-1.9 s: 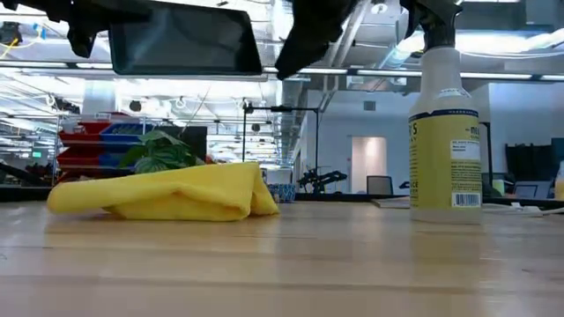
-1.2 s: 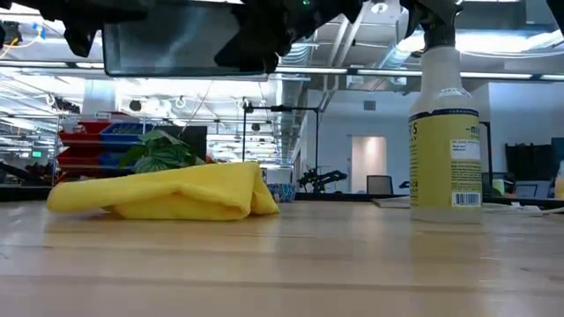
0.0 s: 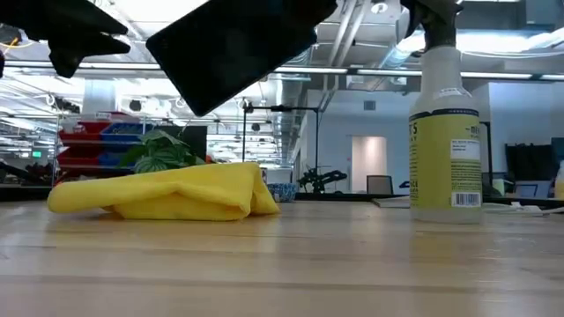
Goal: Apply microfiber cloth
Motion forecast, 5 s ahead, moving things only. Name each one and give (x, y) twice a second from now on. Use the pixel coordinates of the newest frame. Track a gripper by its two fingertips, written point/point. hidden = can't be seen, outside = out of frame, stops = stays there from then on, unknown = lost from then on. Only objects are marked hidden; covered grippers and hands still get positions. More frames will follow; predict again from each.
teal tablet: (231, 41) (216, 28) (207, 25) (203, 29) (211, 48) (218, 66) (198, 106) (189, 119) (219, 37) (218, 40) (217, 43)
spray bottle with yellow label: (444, 119) (444, 119) (444, 119) (444, 119) (444, 119) (444, 119) (444, 119) (444, 119) (444, 119) (439, 110) (435, 102)
left gripper: (128, 30)/(130, 49) (115, 0)/(128, 0) (164, 5)/(173, 42) (196, 35)/(215, 25) (194, 55)/(210, 44) (192, 74)/(205, 62) (169, 111)/(178, 100) (160, 126)/(167, 116) (202, 48)/(197, 42) (202, 52)/(198, 45) (202, 55)/(199, 49)
right gripper: (271, 51)/(277, 48) (257, 25)/(254, 16) (248, 24)/(241, 13) (249, 26)/(242, 16) (270, 30)/(244, 16) (292, 34)/(245, 17) (289, 48)/(251, 12) outside outside outside outside

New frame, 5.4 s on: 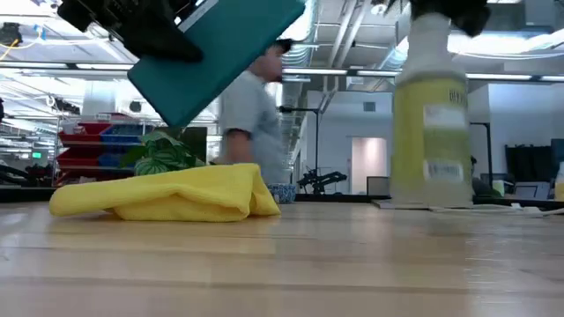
teal tablet: (216, 46) (201, 71) (186, 72) (183, 69) (183, 67) (184, 67) (185, 67) (187, 65) (200, 61) (232, 60) (241, 59)
spray bottle with yellow label: (431, 95) (420, 93) (388, 101) (382, 101) (381, 100) (367, 100) (349, 101) (344, 103) (344, 103) stops
left gripper: (203, 58)/(199, 51) (205, 79)/(200, 73) (197, 75)/(193, 70) (195, 71)/(191, 67) (195, 70)/(190, 66) (196, 71)/(191, 66) (197, 72)/(193, 67) (199, 70)/(195, 65) (213, 65)/(209, 61) (247, 65)/(243, 60) (255, 64)/(251, 60)
right gripper: (418, 14)/(445, 11) outside outside outside (423, 33)/(453, 21) (369, 0)/(378, 0) (339, 0)/(346, 0) (314, 5)/(320, 6) (272, 15)/(281, 20) (276, 24)/(285, 28) (281, 25)/(289, 29)

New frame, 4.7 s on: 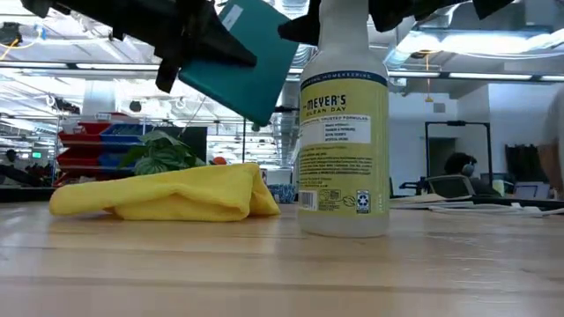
teal tablet: (241, 57) (241, 60) (237, 61) (233, 63) (206, 77) (199, 85) (198, 86) (186, 85) (174, 84) (145, 81) (136, 94)
spray bottle with yellow label: (344, 103) (337, 103) (337, 103) (337, 103) (400, 110) (441, 118) (443, 120) (447, 120) (450, 121) stops
left gripper: (256, 63)/(252, 58) (255, 65)/(250, 61) (251, 67)/(246, 62) (247, 68)/(242, 64) (219, 82)/(214, 77) (211, 93)/(206, 88) (210, 95)/(205, 90) (195, 94)/(191, 89) (180, 94)/(177, 88) (153, 89)/(150, 83) (145, 102)/(141, 97)
right gripper: (279, 30)/(287, 33) (282, 22)/(291, 26) (289, 19)/(299, 23) (296, 16)/(307, 20) (356, 49)/(363, 42) (397, 80)/(405, 72) (429, 74)/(419, 56) outside outside outside (210, 95)/(207, 85)

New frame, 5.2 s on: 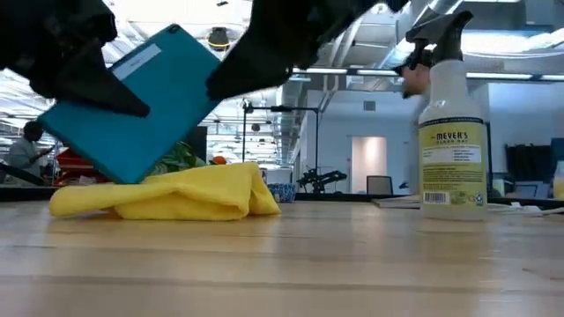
teal tablet: (141, 103) (138, 119) (137, 120) (130, 118) (125, 112) (119, 121) (152, 64) (167, 58) (167, 61) (167, 59) (169, 47)
yellow microfiber cloth: (173, 195) (173, 195) (173, 195) (167, 196) (164, 198) (210, 74) (195, 35) (191, 27) (189, 27) (202, 41) (202, 68)
left gripper: (148, 113)/(144, 107) (152, 135)/(148, 129) (152, 136)/(148, 130) (139, 122)/(136, 117) (130, 117)/(126, 112) (128, 122)/(124, 117) (173, 67)/(170, 62) (183, 61)/(179, 56) (182, 65)/(178, 60) (183, 64)/(179, 59) (184, 50)/(181, 45)
right gripper: (210, 95)/(207, 85) (192, 153)/(189, 148) (189, 151)/(184, 145) (183, 179)/(179, 173) (191, 202)/(197, 197) (220, 63)/(229, 63) (192, 37)/(200, 34) (172, 24)/(180, 20) (169, 22)/(178, 18) (179, 35)/(188, 30) (180, 59)/(189, 54)

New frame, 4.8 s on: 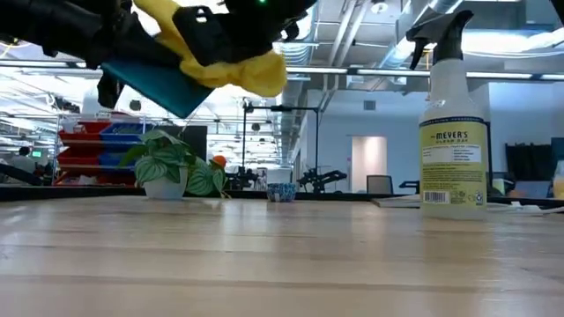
teal tablet: (167, 57) (171, 33) (178, 28) (176, 35) (178, 37) (178, 37) (179, 38) (176, 45) (167, 70) (132, 19) (129, 42)
yellow microfiber cloth: (210, 49) (190, 97) (247, 47) (269, 17) (234, 9) (201, 12) (205, 7) (209, 21) (260, 49) (211, 175) (163, 196)
left gripper: (183, 63)/(180, 58) (186, 31)/(183, 26) (189, 35)/(186, 30) (189, 42)/(185, 37) (189, 43)/(186, 39) (189, 43)/(185, 39) (189, 44)/(186, 40) (188, 50)/(184, 45) (180, 70)/(176, 64) (137, 21)/(134, 16) (137, 41)/(133, 36)
right gripper: (185, 42)/(194, 37) (172, 84)/(180, 79) (225, 41)/(234, 38) (258, 8)/(267, 6) (219, 0)/(228, 0) (179, 3)/(188, 0) (192, 2)/(201, 1) (195, 14)/(203, 11) (251, 42)/(260, 41) (219, 158)/(227, 157) (187, 166)/(204, 167)

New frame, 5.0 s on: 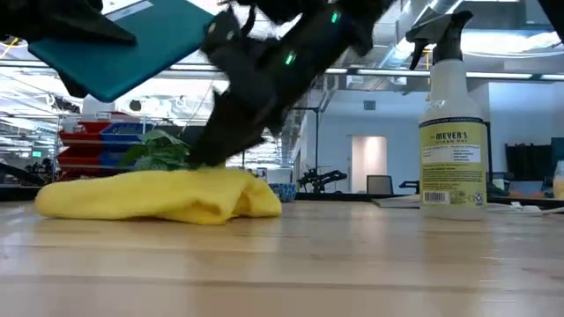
teal tablet: (129, 42) (131, 43) (134, 45) (137, 46) (139, 35) (214, 53) (250, 79) (260, 106) (254, 134) (236, 154) (228, 158)
yellow microfiber cloth: (163, 196) (163, 196) (163, 196) (163, 196) (163, 196) (163, 196) (163, 196) (155, 172) (142, 132) (174, 114) (196, 148)
spray bottle with yellow label: (451, 122) (451, 122) (451, 122) (451, 122) (451, 122) (451, 122) (451, 122) (452, 121) (453, 121) (463, 121) (470, 121)
left gripper: (137, 41)/(133, 36) (136, 45)/(132, 39) (135, 48)/(132, 43) (135, 51)/(131, 46) (139, 41)/(136, 36) (146, 49)/(134, 25) (178, 105)/(180, 96) (181, 120)/(188, 115) (165, 107)/(171, 101) (199, 104)/(200, 96) (227, 144)/(227, 135)
right gripper: (187, 166)/(204, 167) (188, 115)/(202, 115) (190, 65)/(200, 63) (191, 14)/(197, 11) (190, 18)/(196, 15) (246, 28)/(252, 25) (277, 50)/(284, 46) (288, 73)/(295, 70) (286, 99)/(293, 95) (275, 114)/(283, 113) (265, 120)/(273, 120)

